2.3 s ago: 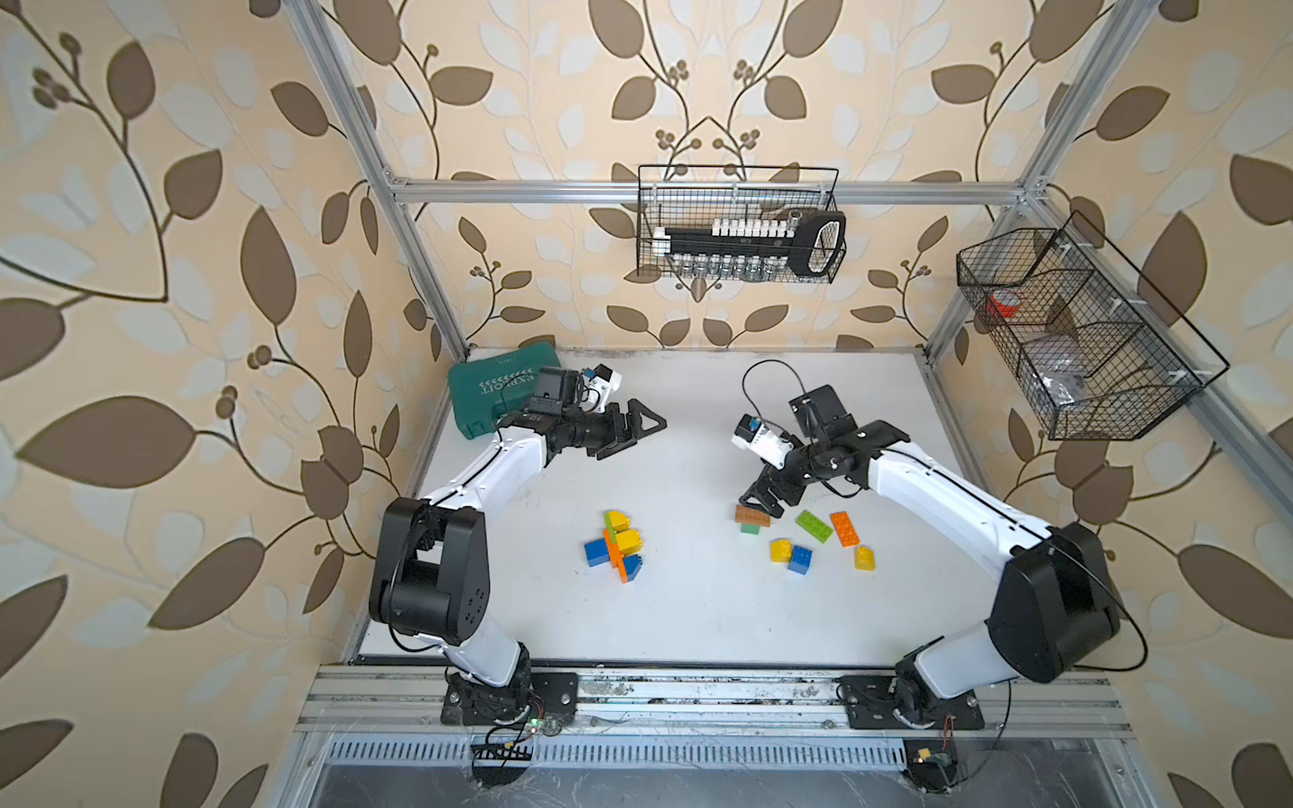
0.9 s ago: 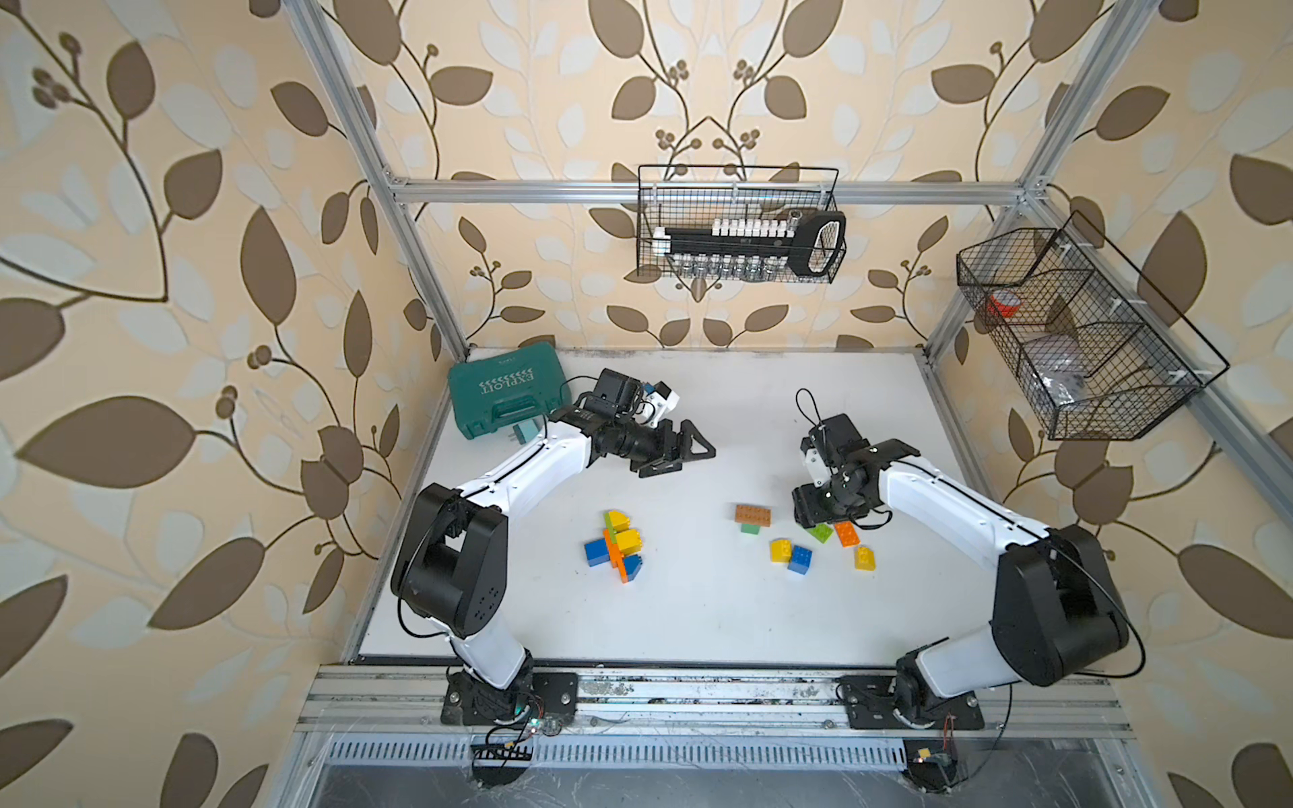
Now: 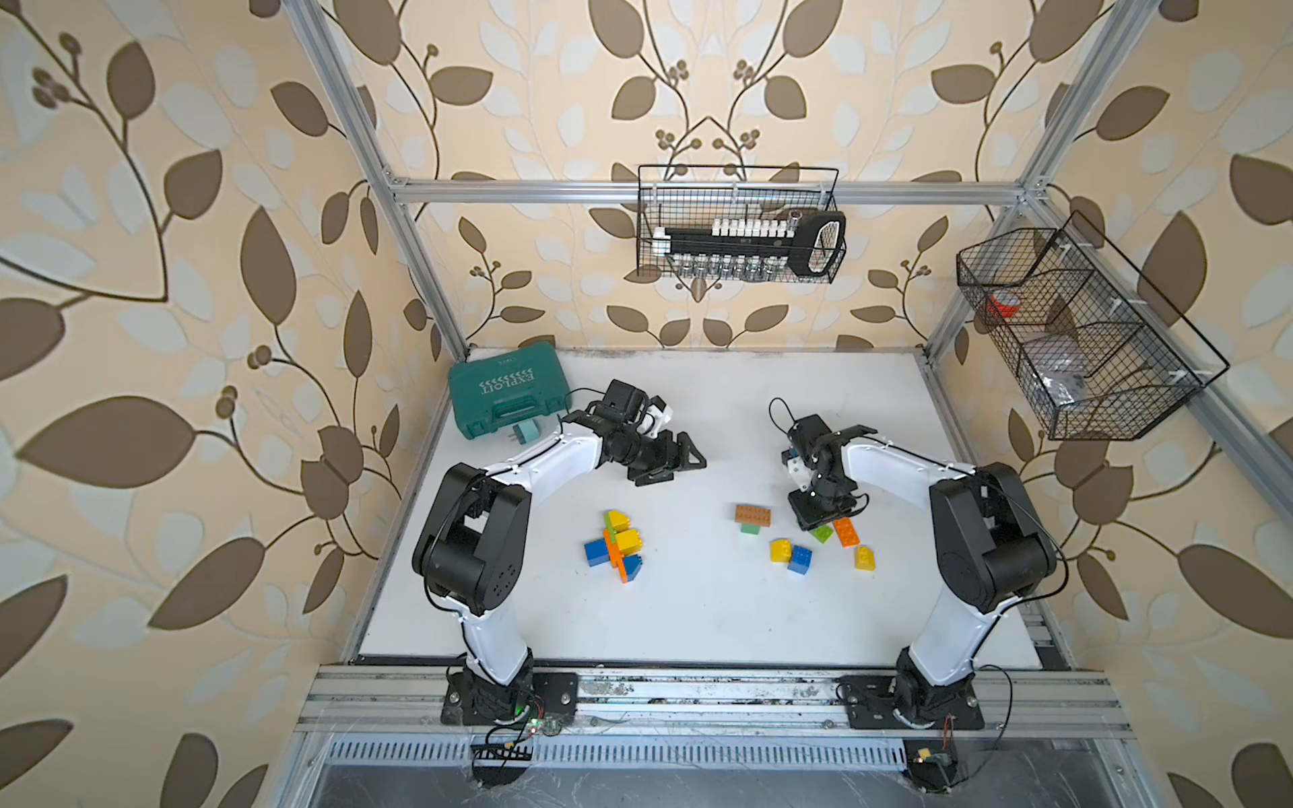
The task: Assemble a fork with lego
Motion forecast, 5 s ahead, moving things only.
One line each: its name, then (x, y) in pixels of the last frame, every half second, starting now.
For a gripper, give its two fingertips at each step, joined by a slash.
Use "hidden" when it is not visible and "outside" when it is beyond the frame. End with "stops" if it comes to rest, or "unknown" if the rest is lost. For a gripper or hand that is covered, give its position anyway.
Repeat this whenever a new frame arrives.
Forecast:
lime green lego brick: (814, 525) (808, 529) (794, 513) (781, 518) stops
robot's left gripper: (674, 476)/(705, 464) (673, 477)/(703, 465) (671, 482)/(699, 468) (671, 480)/(698, 466) (659, 483)/(683, 466) (690, 503)/(705, 488) (726, 524)/(739, 510) (738, 528)/(749, 517) stops
robot's right gripper: (802, 528)/(822, 519) (801, 529)/(814, 522) (784, 517)/(793, 506) (772, 522)/(774, 508) stops

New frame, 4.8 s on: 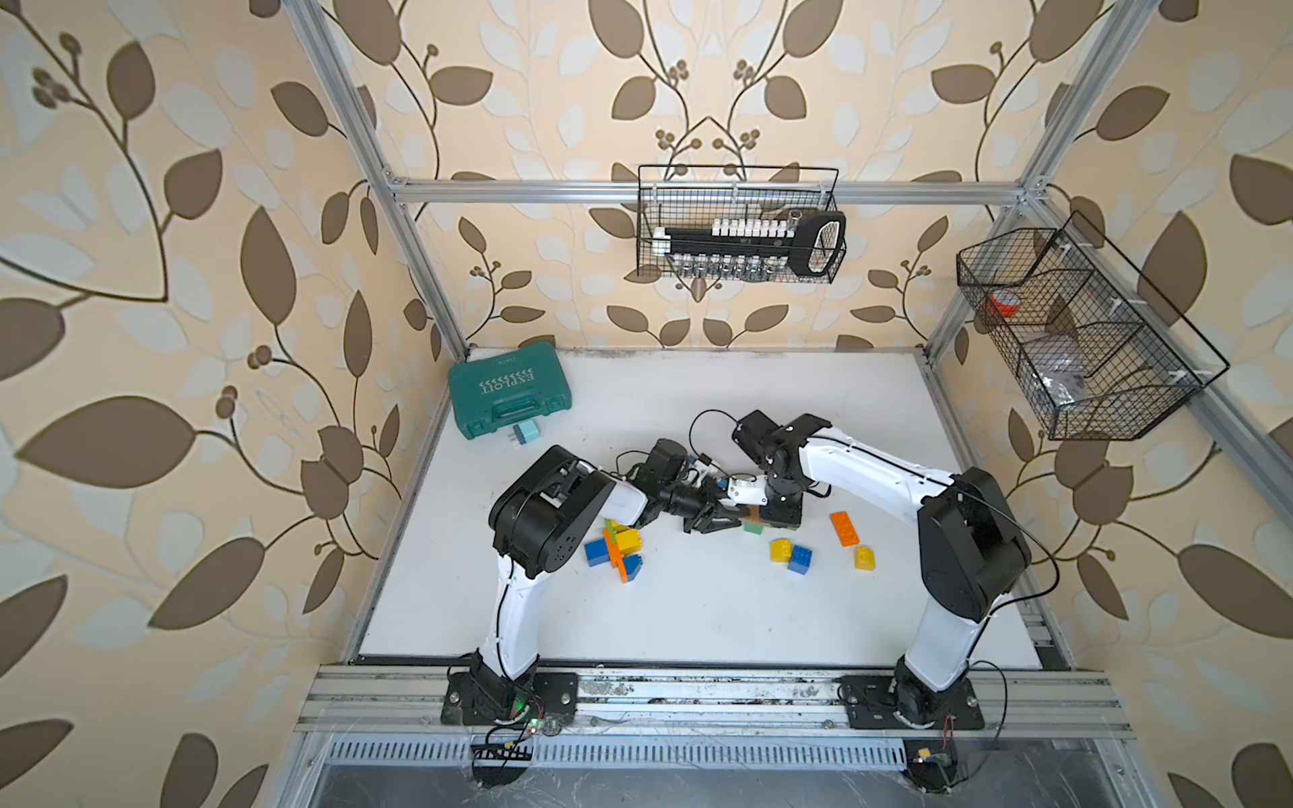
robot's right gripper: (772, 523)/(773, 509) (776, 527)/(777, 513) (768, 519)/(770, 506) (785, 497)/(790, 485) (790, 517)/(796, 504) (785, 520)/(795, 503) (784, 517)/(792, 503) (783, 513)/(790, 502) (783, 504)/(788, 492) (769, 520)/(773, 508) (769, 525)/(773, 512)

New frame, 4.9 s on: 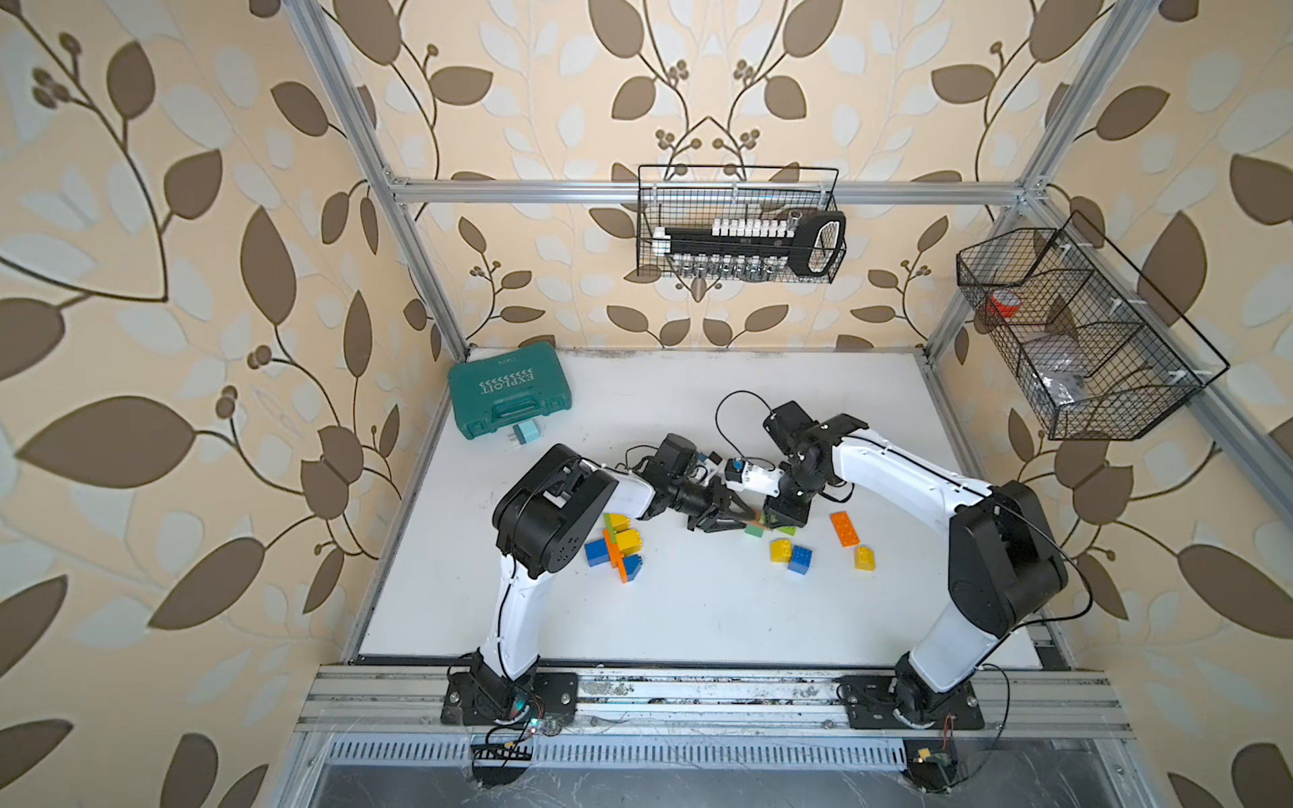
brown and green lego piece: (758, 521) (758, 521) (758, 521) (758, 521) (756, 519) (753, 518) (743, 510) stops
lime green lego brick: (780, 525) (780, 525) (778, 525) (778, 525) (776, 525) (773, 522) (762, 511) stops
robot's left gripper: (746, 525)/(755, 517) (747, 525)/(756, 518) (748, 526)/(756, 518) (746, 526)/(754, 518) (745, 525)/(753, 517) (743, 527)/(752, 517) (730, 524)/(741, 510) (725, 521)/(735, 506) (715, 515)/(728, 499) (690, 500)/(715, 486) (679, 498)/(707, 486)
robot's right gripper: (768, 525)/(772, 512) (769, 525)/(772, 512) (768, 526)/(771, 513) (766, 526)/(769, 513) (764, 526)/(768, 514) (763, 525)/(767, 512) (749, 512)/(751, 499) (741, 516)/(745, 494) (745, 517)/(759, 473) (782, 486)/(823, 455) (821, 482)/(865, 471)

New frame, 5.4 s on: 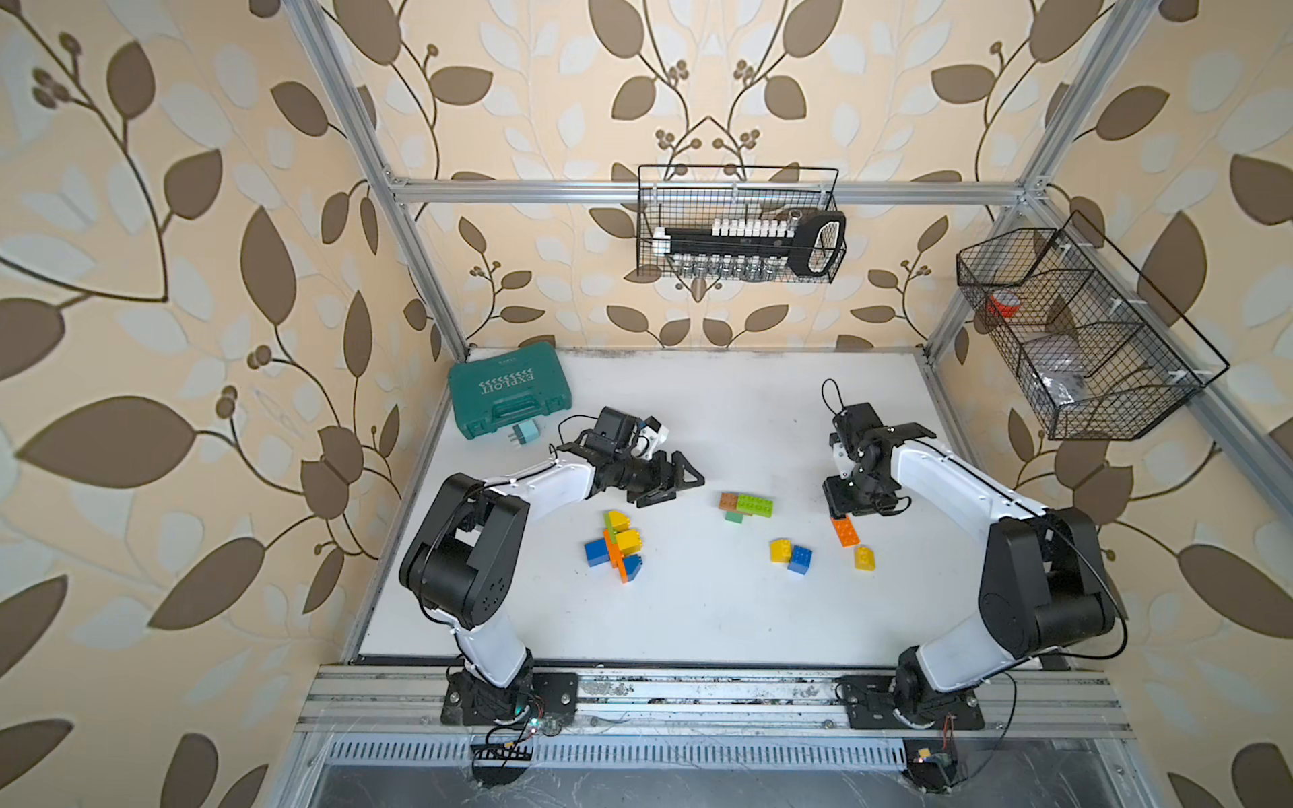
orange lego brick: (844, 527) (841, 526) (834, 518) (813, 499) (807, 497) (806, 496) (802, 483) (770, 479) (727, 485) (721, 489) (719, 497)
robot's left gripper: (676, 495)/(703, 482) (678, 494)/(703, 479) (675, 492)/(699, 477) (673, 492)/(697, 477) (675, 493)/(698, 477) (675, 494)/(698, 477) (675, 497)/(698, 481) (663, 495)/(686, 477) (641, 487)/(662, 466) stops
robot's right gripper: (833, 514)/(863, 509) (834, 530)/(858, 528) (827, 518)/(841, 515) (798, 504)/(823, 496) (803, 516)/(825, 506) (802, 509)/(819, 500) (807, 507)/(819, 501) (772, 474)/(782, 465) (737, 497)/(742, 485) (732, 499)/(736, 487) (731, 506)/(734, 494)

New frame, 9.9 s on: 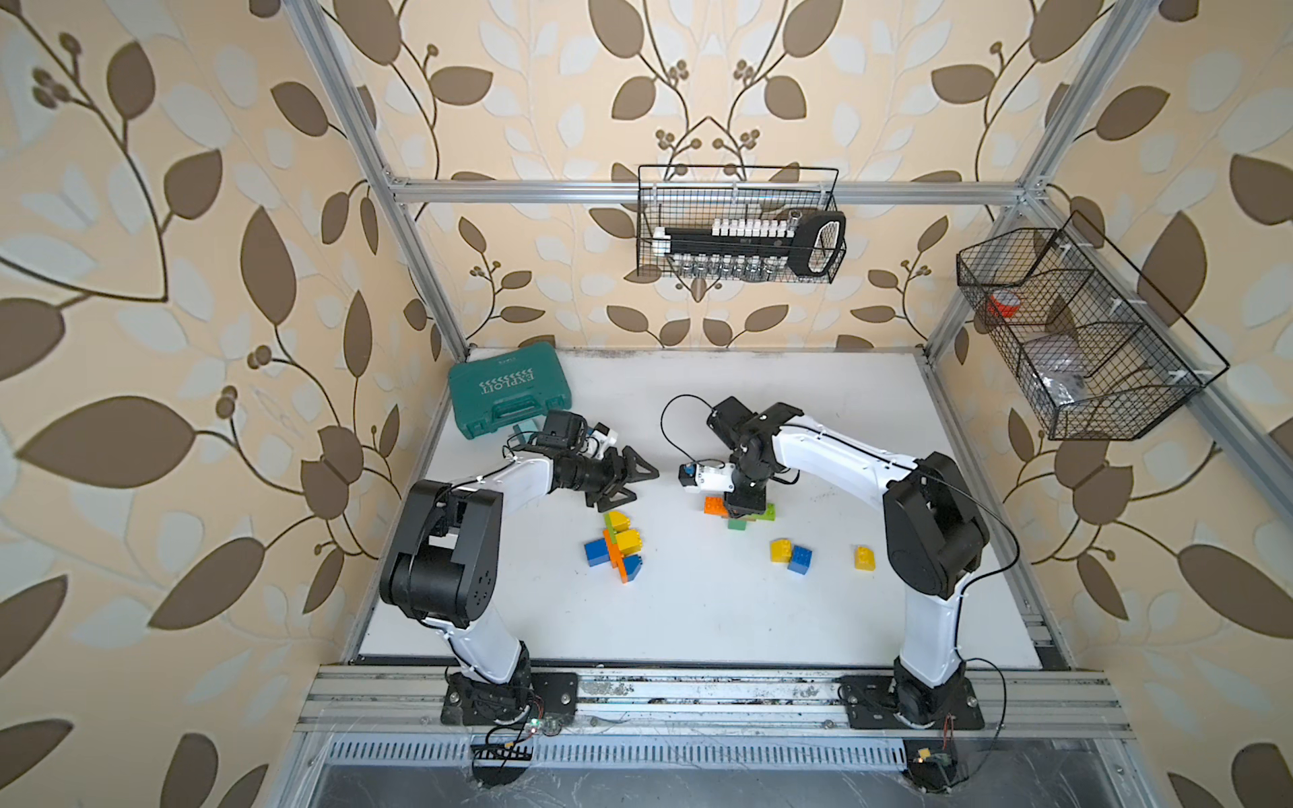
blue lego brick: (800, 560) (800, 560) (800, 560) (800, 560) (800, 561) (792, 551) (772, 522) (749, 505) stops
robot's left gripper: (636, 496)/(657, 474) (636, 496)/(658, 474) (636, 495)/(658, 473) (636, 496)/(658, 474) (637, 495)/(658, 474) (637, 496)/(658, 474) (664, 497)/(686, 479) (675, 498)/(694, 480) (681, 502)/(699, 485) (688, 509)/(705, 491) (691, 513)/(708, 496)
robot's right gripper: (733, 516)/(734, 502) (731, 519)/(734, 495) (765, 515)/(775, 491) (796, 567)/(808, 541) (794, 570)/(803, 549) (799, 571)/(805, 557) (768, 514)/(772, 498) (749, 512)/(750, 496) stops

